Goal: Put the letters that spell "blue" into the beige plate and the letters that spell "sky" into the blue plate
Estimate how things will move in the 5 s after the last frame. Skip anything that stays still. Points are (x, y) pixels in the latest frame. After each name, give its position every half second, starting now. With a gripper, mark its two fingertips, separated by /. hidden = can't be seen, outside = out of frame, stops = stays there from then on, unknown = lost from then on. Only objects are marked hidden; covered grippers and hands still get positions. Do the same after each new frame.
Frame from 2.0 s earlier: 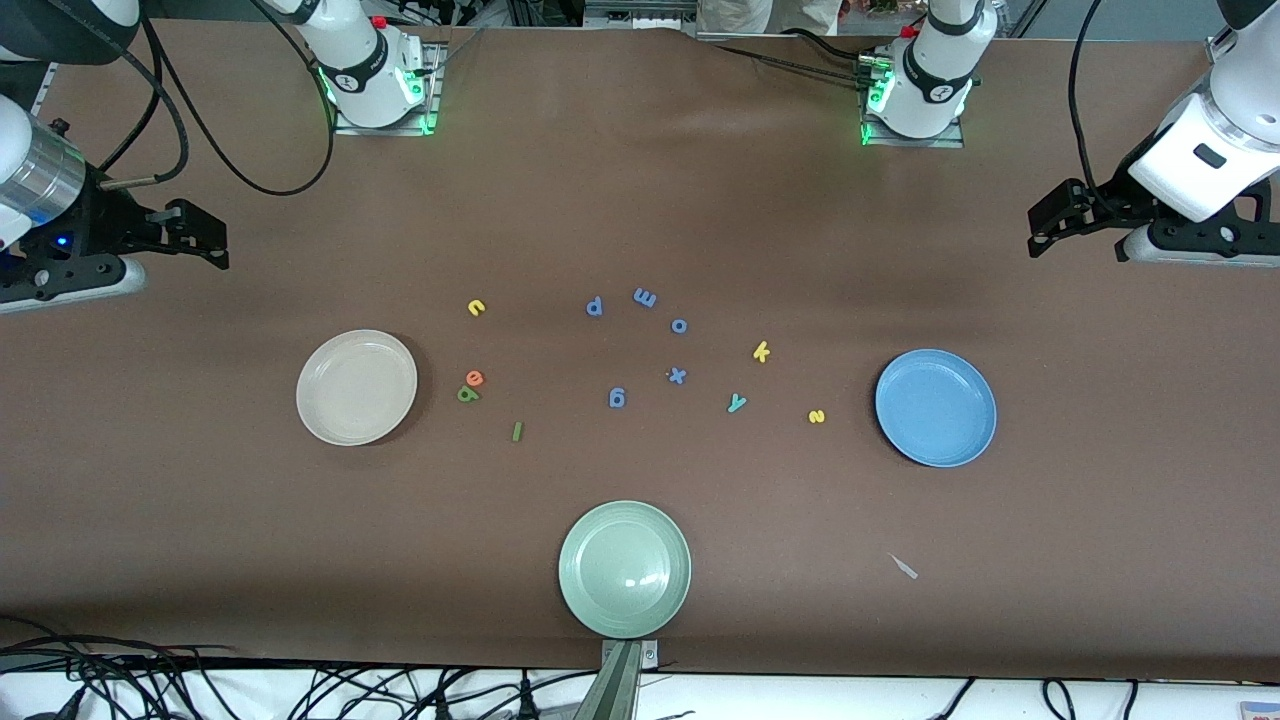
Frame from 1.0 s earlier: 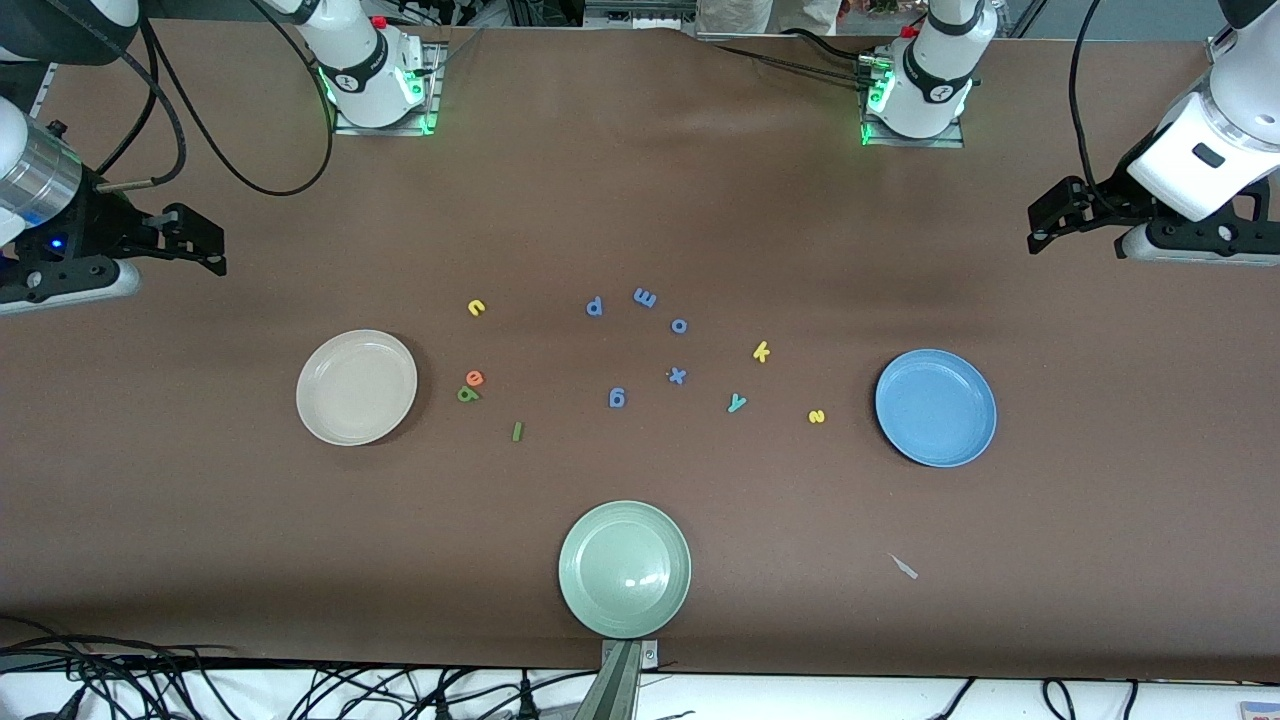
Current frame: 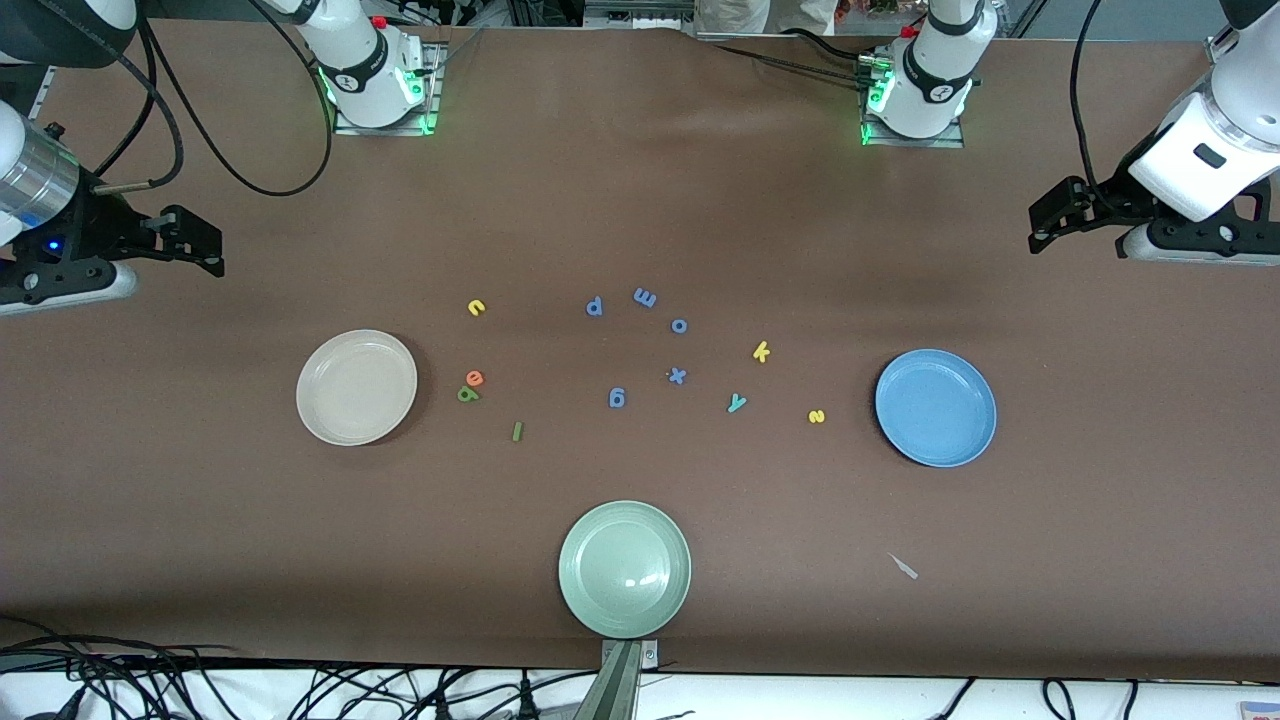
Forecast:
robot's right gripper: (135, 283)/(218, 270) (135, 283)/(218, 271) (135, 283)/(218, 271) (138, 283)/(220, 270) (144, 281)/(225, 272) (145, 281)/(225, 272) (145, 280)/(225, 272) (145, 280)/(225, 272) (147, 280)/(227, 272) (148, 281)/(229, 272) (177, 306)/(253, 297)

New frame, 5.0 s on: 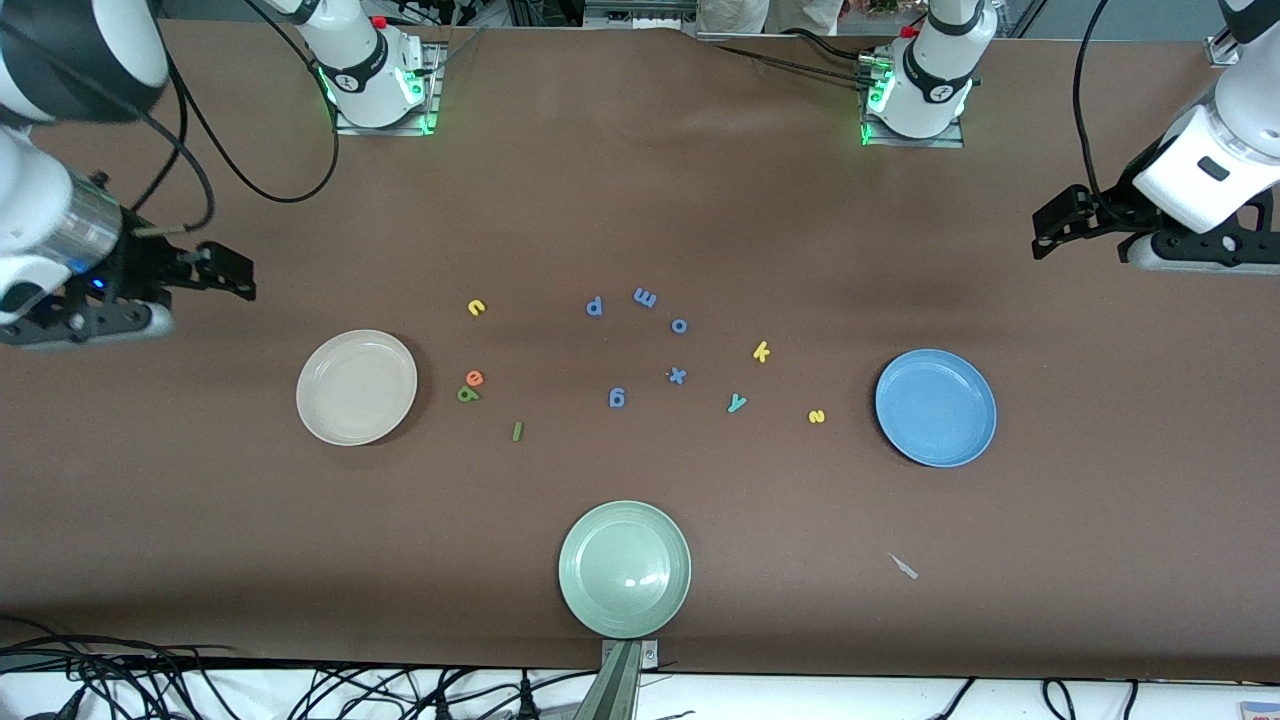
robot's left gripper: (1035, 253)/(1113, 257) (972, 298)/(1044, 306) (832, 368)/(894, 386) (794, 337)/(841, 373) (770, 328)/(809, 364) (742, 318)/(781, 351) (738, 320)/(775, 350) (742, 331)/(772, 356) (749, 342)/(760, 351) (824, 360)/(835, 368) (914, 378)/(929, 390)
robot's right gripper: (173, 302)/(249, 293) (251, 334)/(318, 323) (360, 373)/(422, 360) (424, 422)/(479, 413) (432, 421)/(484, 415) (453, 403)/(502, 397) (450, 402)/(495, 397) (460, 398)/(483, 396) (454, 398)/(474, 396) (419, 401)/(440, 396) (378, 398)/(411, 388)

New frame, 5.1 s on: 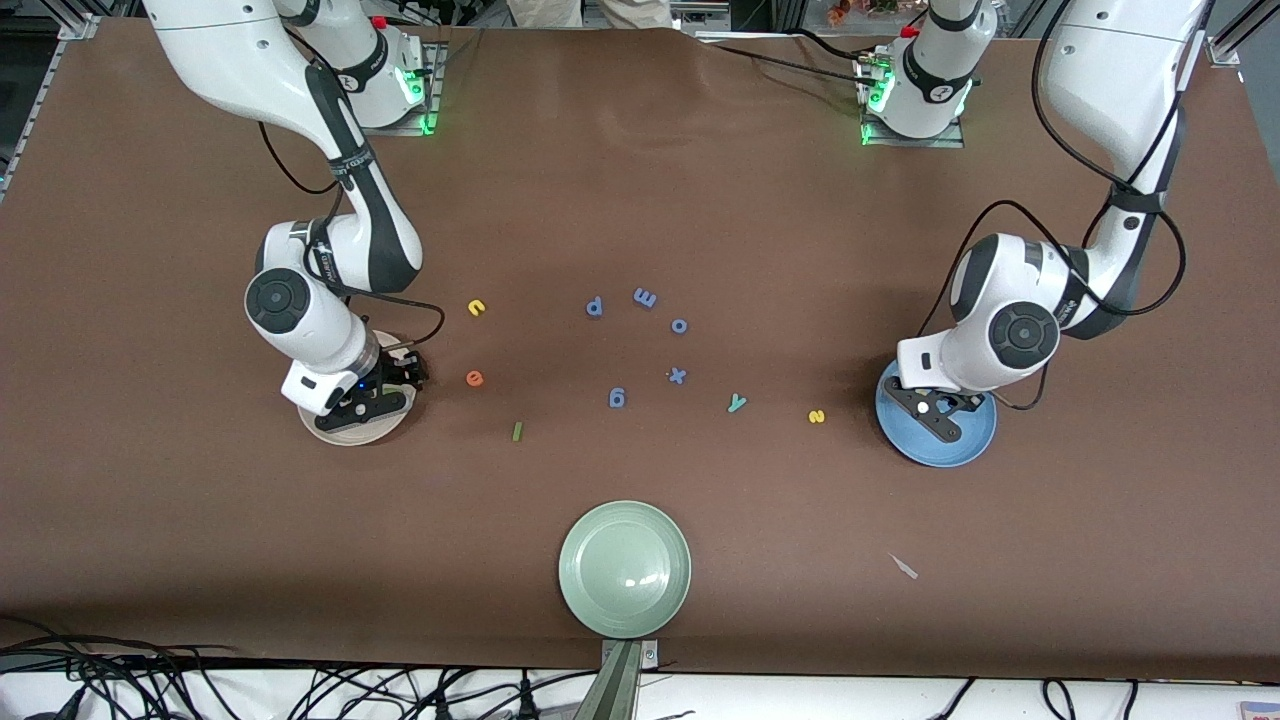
orange letter e: (474, 378) (474, 378) (474, 378) (474, 378) hidden hidden hidden hidden (360, 394) stops
yellow letter s: (816, 416) (816, 416) hidden hidden hidden hidden hidden hidden hidden hidden (908, 406)
robot's left gripper: (908, 375)/(929, 393) (875, 378)/(917, 417) (799, 389)/(840, 427) (799, 397)/(848, 419) (797, 400)/(836, 412) (796, 405)/(832, 417) (799, 409)/(822, 416) (809, 415)/(824, 419) (886, 406)/(903, 410) (855, 391)/(905, 406) (753, 377)/(801, 404)
robot's right gripper: (374, 398)/(416, 387) (442, 378)/(484, 373) (453, 382)/(493, 378) (461, 383)/(489, 380) (464, 384)/(481, 383) (388, 393)/(405, 388) (371, 393)/(417, 381) (461, 417)/(511, 414) (497, 424)/(541, 426) (499, 428)/(530, 429) (513, 433)/(518, 433)

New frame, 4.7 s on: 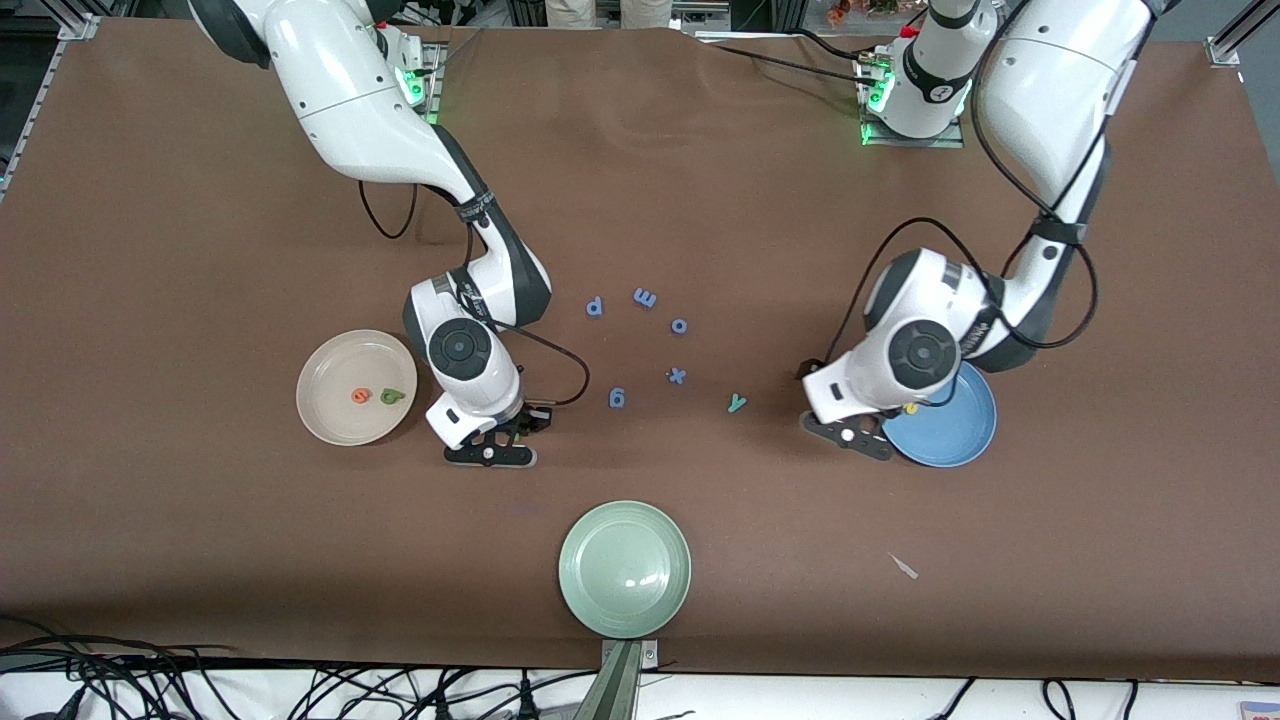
yellow letter u: hidden hidden (476, 306) (476, 306) (476, 306) (476, 306) (476, 306) (480, 314) (474, 362) (468, 394) (468, 394)
teal letter y: (736, 402) hidden hidden hidden hidden hidden hidden hidden (958, 424) stops
robot's left gripper: (808, 383)/(859, 405) (727, 381)/(770, 407) (713, 387)/(745, 409) (726, 399)/(744, 411) (746, 403)/(751, 406) (821, 403)/(825, 406) (927, 415)/(931, 420) (924, 402)/(948, 433) (938, 341)/(991, 388) (1018, 300)/(1098, 333) (1046, 297)/(1129, 320)
robot's right gripper: (510, 431)/(524, 432) (501, 435)/(507, 435) (419, 395)/(425, 395) (347, 346)/(369, 342) (418, 322)/(458, 321) (449, 309)/(486, 310) (455, 306)/(490, 306) (470, 307)/(494, 307) (482, 308)/(490, 307) (456, 342)/(486, 339) (447, 388)/(486, 384)

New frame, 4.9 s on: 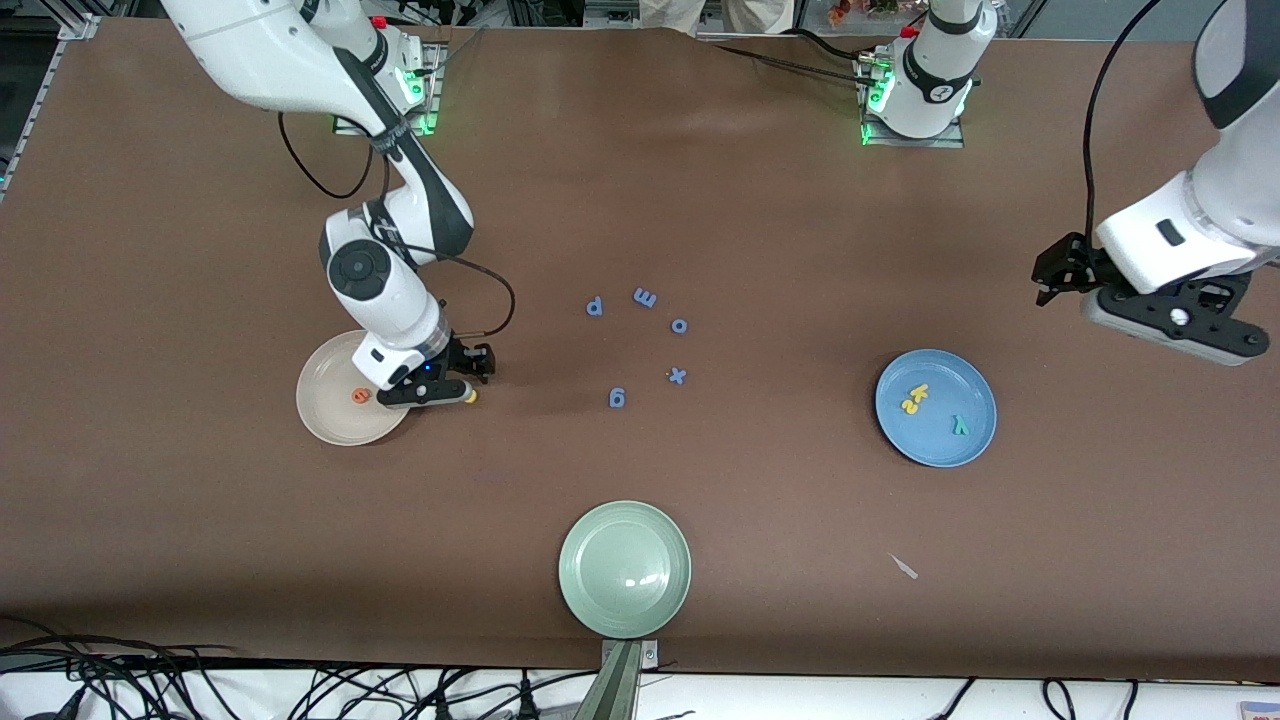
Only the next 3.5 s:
yellow letter u: (468, 394) hidden hidden hidden hidden hidden (372, 390) (372, 390)
robot's left gripper: (1042, 300)/(1125, 328) (1043, 276)/(1124, 280) (1056, 268)/(1137, 269) (1060, 265)/(1142, 267) (1052, 259)/(1130, 262) stops
robot's right gripper: (442, 384)/(483, 380) (454, 393)/(488, 390) (456, 397)/(478, 395) (458, 399)/(472, 397) (404, 397)/(420, 394) (346, 380)/(381, 373) (302, 367)/(366, 354) (232, 332)/(305, 320)

